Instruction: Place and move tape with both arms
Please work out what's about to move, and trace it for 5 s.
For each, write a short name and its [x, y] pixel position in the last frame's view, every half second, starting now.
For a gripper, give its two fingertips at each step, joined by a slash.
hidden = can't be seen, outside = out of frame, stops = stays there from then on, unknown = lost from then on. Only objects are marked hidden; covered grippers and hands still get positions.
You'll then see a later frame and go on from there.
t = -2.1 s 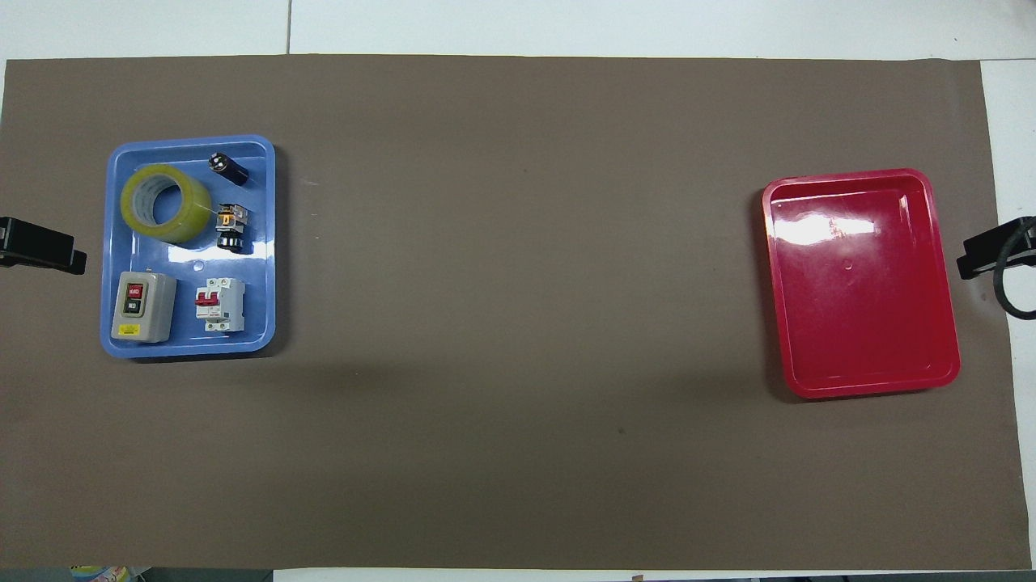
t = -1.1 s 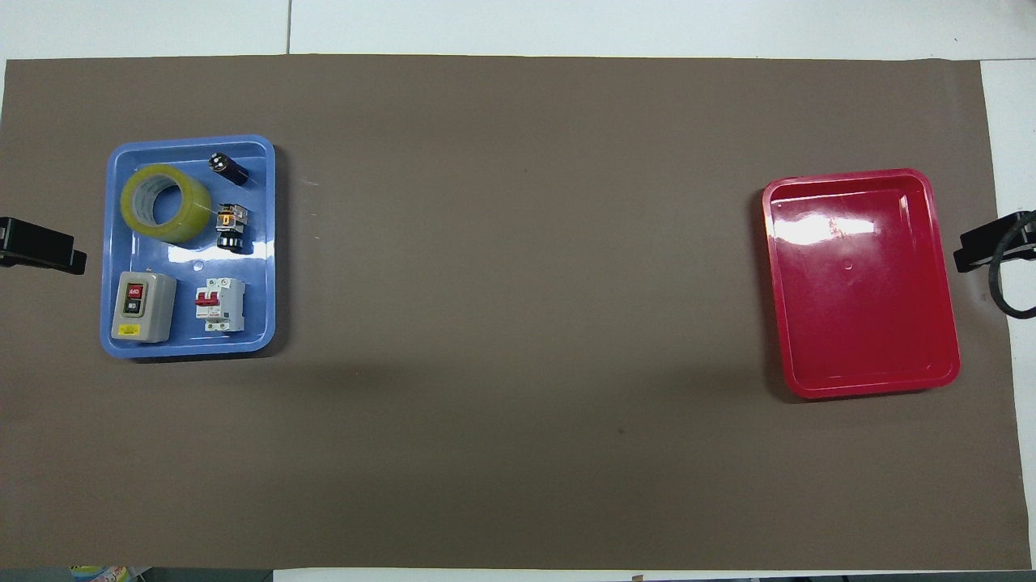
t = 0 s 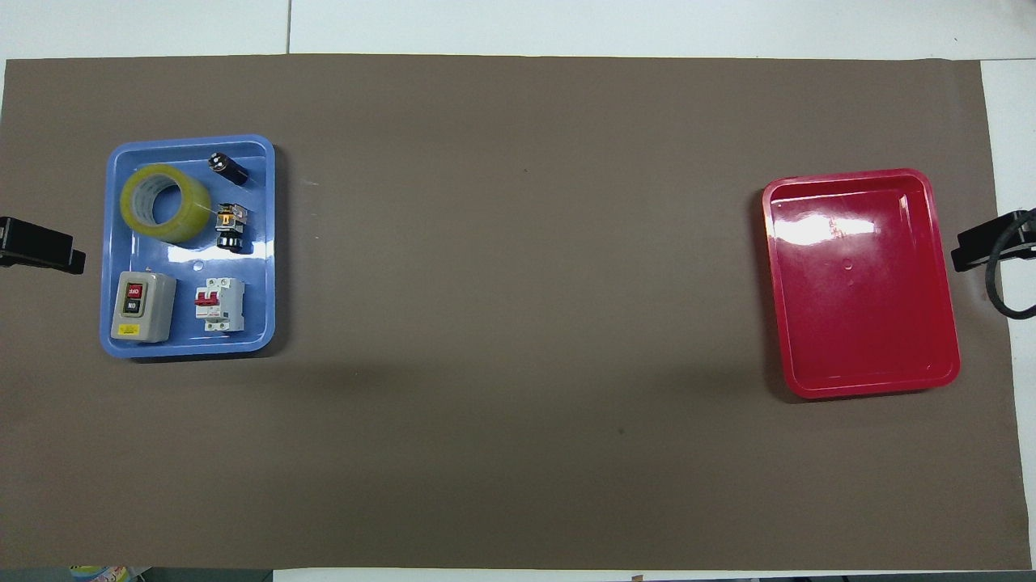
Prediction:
yellow tape roll: [167, 204] [167, 204] [167, 204] [167, 204] [167, 204] [167, 204] [169, 204] [172, 211] [228, 219] [405, 241] [490, 261]
robot's left gripper: [67, 261]/outside [66, 260]/outside [71, 230]/outside [113, 211]/[44, 215] [139, 201]/[78, 206] [152, 201]/[94, 207] [151, 207]/[118, 212] [127, 213]/[113, 215] [197, 218]/[181, 221] [389, 242]/[375, 244] [473, 258]/[460, 260]
robot's right gripper: outside/[964, 258] outside/[964, 258] outside/[959, 259] outside/[948, 259] stops

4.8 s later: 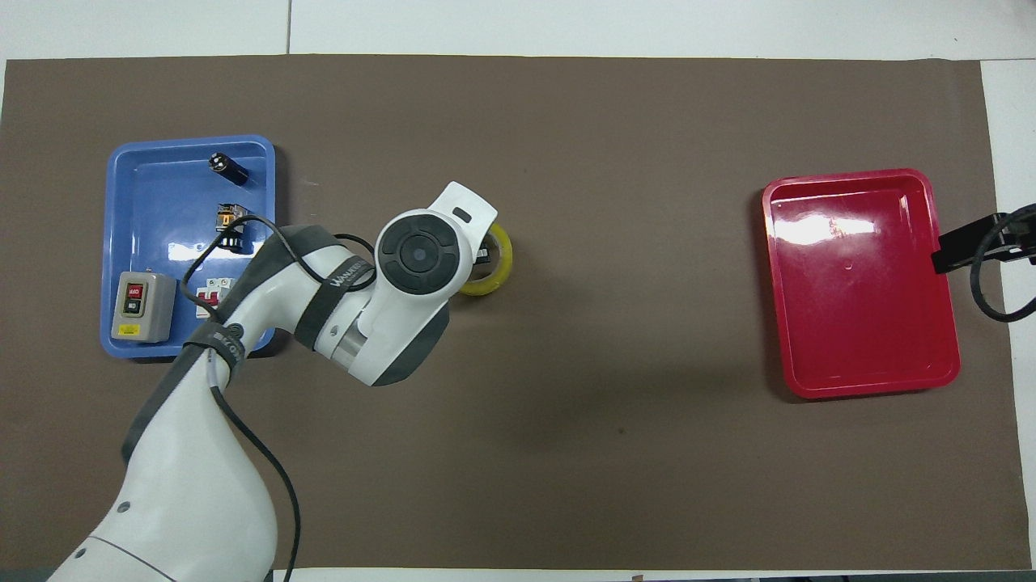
yellow tape roll: [476, 259] [509, 265] [512, 265] [512, 265] [512, 265] [512, 265] [518, 268] [627, 234] [761, 227] [850, 257] [854, 273]
robot's left gripper: [447, 254]/[434, 257] [487, 258]/[471, 260] [472, 224]/[412, 237] [312, 223]/[242, 234] [149, 213]/[67, 226] [101, 253]/[15, 261] [66, 260]/outside [50, 262]/outside [60, 260]/outside stops
robot's right gripper: [1033, 251]/[943, 261] [1030, 252]/[940, 262] [948, 225]/[865, 236] [660, 228]/[588, 232] [583, 245]/[524, 249] [570, 262]/[533, 265] [556, 262]/[544, 263] [606, 238]/[594, 240] [828, 197]/[815, 202] [905, 234]/[893, 238] [896, 257]/[884, 261]

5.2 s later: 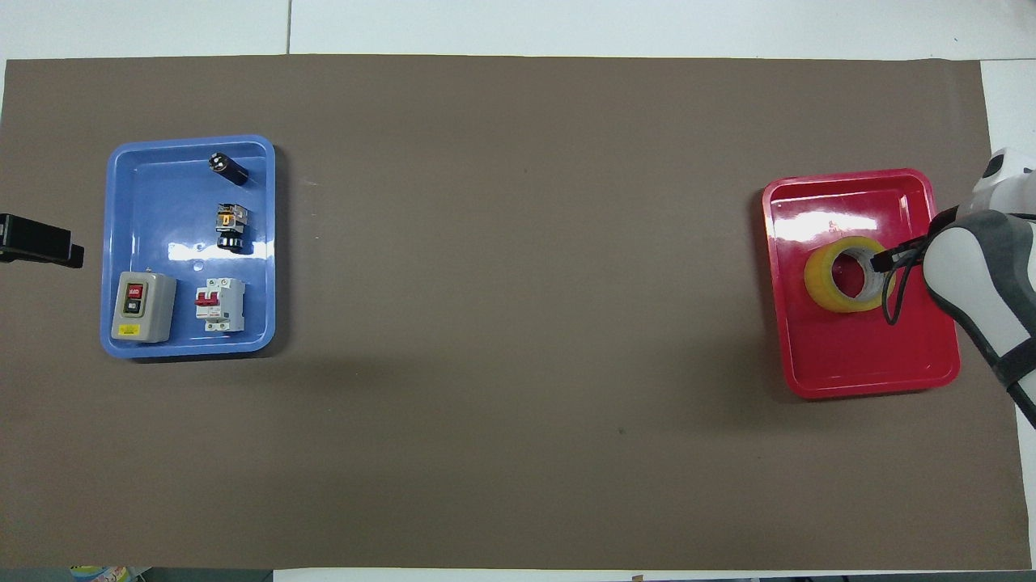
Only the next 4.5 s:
robot's right gripper: [906, 253]/[880, 261] [1019, 223]/[950, 247] outside/[995, 256] outside/[977, 262] outside/[977, 260] outside/[966, 258] stops

